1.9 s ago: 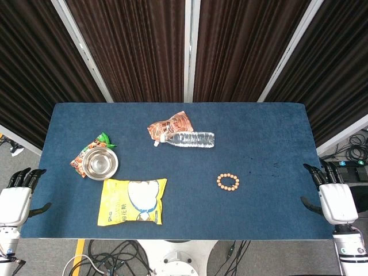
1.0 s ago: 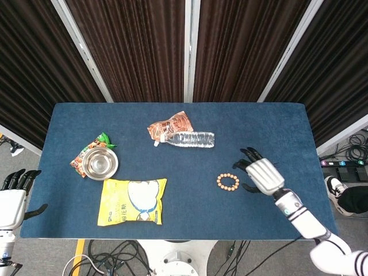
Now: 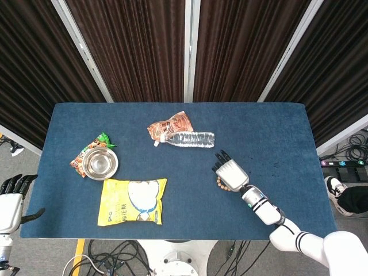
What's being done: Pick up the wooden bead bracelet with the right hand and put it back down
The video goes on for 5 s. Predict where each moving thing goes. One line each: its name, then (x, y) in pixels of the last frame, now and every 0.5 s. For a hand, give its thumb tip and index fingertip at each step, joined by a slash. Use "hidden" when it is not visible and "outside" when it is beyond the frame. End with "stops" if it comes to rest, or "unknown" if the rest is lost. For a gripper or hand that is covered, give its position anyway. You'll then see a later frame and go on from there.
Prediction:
wooden bead bracelet: (228, 182) (228, 181) (228, 178) (224, 183) (223, 184) (221, 181) (219, 176) (220, 170) (220, 170) (220, 169) (223, 167)
left robot hand: (44, 209)/(38, 175) (45, 209)/(38, 176) (47, 208)/(41, 175) (50, 207)/(45, 174) (53, 206)/(49, 173) (55, 206)/(51, 173) (56, 207)/(53, 173) (57, 208)/(55, 174) stops
right robot hand: (225, 182)/(212, 169) (224, 181)/(214, 172) (227, 178)/(223, 169) (228, 177)/(225, 172) (228, 181)/(226, 176) (226, 174)/(222, 182) (223, 165)/(219, 181) (222, 162)/(220, 175) (235, 156)/(219, 175) (237, 153)/(219, 175) (237, 150)/(217, 173)

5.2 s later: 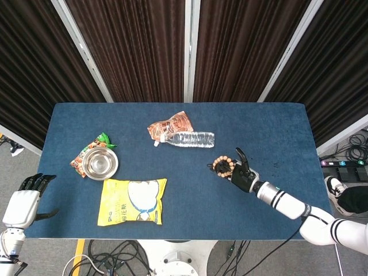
wooden bead bracelet: (224, 166) (226, 161) (227, 156) (229, 154) (231, 150) (231, 147) (229, 149) (224, 154) (221, 156) (222, 158) (225, 158)
right robot hand: (237, 148)/(217, 172) (229, 152)/(217, 169) (230, 151)/(217, 165) (231, 149)/(219, 163) (229, 143)/(219, 156) (222, 138)/(218, 153) (225, 141)/(219, 159) (226, 148)/(217, 164) (223, 150)/(215, 167) (221, 152)/(216, 169) (218, 150)/(219, 168)

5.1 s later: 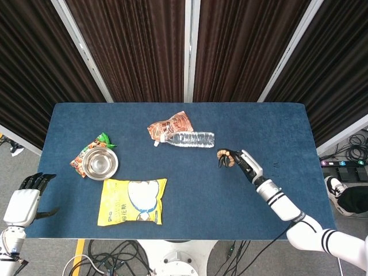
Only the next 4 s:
wooden bead bracelet: (226, 158) (227, 157) (229, 159) (228, 150) (229, 150) (231, 155) (229, 165) (225, 177) (225, 177)
left robot hand: (59, 208)/(56, 175) (59, 207)/(56, 174) (60, 207)/(57, 174) (60, 207)/(57, 174) (60, 206)/(57, 172) (61, 205)/(59, 172) (62, 204)/(60, 171) (62, 202)/(60, 169) (64, 197)/(59, 164)
right robot hand: (218, 150)/(220, 167) (222, 148)/(224, 165) (225, 147)/(226, 164) (229, 144)/(223, 162) (232, 143)/(224, 161) (231, 155)/(227, 165) (232, 174)/(235, 160) (257, 176)/(261, 143) (292, 192)/(308, 158)

